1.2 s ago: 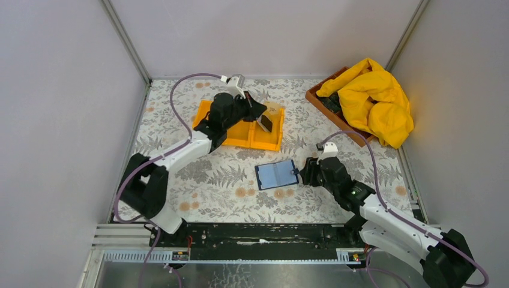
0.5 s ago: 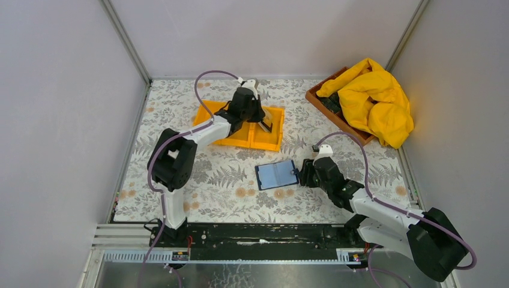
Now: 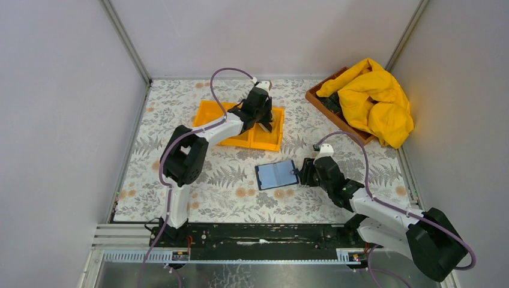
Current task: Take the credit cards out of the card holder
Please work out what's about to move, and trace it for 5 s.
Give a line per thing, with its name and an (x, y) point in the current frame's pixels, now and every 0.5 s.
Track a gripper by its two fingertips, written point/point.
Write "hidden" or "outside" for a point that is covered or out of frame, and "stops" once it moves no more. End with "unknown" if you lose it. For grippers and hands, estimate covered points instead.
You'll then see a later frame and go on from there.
robot's left gripper: (268, 115)/(268, 115) (264, 116)/(264, 116) (263, 116)/(263, 116) (261, 117)/(261, 117) (260, 117)/(261, 117) (260, 118)/(260, 118) (259, 117)/(259, 117) (257, 117)/(258, 117) (256, 116)/(257, 116) (254, 113)/(256, 113) (250, 115)/(252, 115)

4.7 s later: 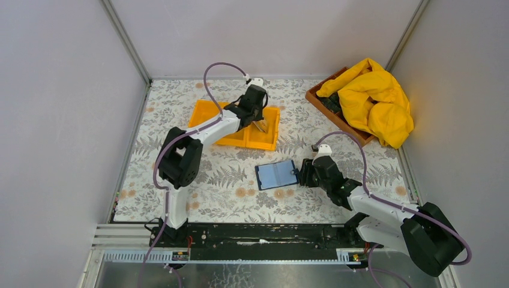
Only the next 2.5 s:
robot's left gripper: (253, 112)/(255, 112) (251, 120)/(260, 122) (240, 148)/(259, 152) (239, 149)/(258, 154) (238, 151)/(257, 155) (234, 148)/(253, 149)
robot's right gripper: (298, 175)/(307, 174) (298, 175)/(307, 174) (299, 173)/(306, 172) (290, 183)/(290, 183) (289, 180)/(292, 179) (292, 173)/(301, 171)

